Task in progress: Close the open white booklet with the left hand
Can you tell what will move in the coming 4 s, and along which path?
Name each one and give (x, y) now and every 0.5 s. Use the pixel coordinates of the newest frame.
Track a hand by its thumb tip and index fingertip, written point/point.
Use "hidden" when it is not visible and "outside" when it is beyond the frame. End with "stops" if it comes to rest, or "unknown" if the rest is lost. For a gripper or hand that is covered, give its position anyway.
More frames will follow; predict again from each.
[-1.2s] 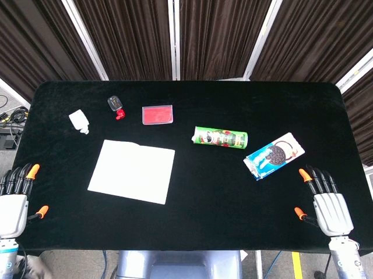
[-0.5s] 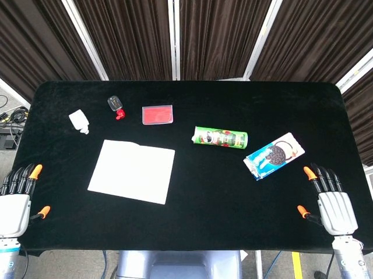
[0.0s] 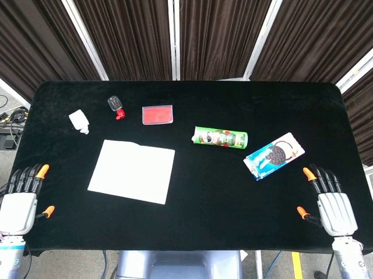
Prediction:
white booklet: (132, 171) (132, 171) (132, 171) (132, 171) (133, 169) (136, 166) (145, 166) (152, 171) (153, 172)
left robot hand: (53, 207)/(47, 165) (76, 201)/(80, 164) (93, 196)/(101, 163) (100, 193)/(109, 161) (103, 189)/(112, 160) (107, 185)/(116, 158) (119, 185)/(130, 157) (126, 186)/(137, 159) (97, 193)/(102, 159)

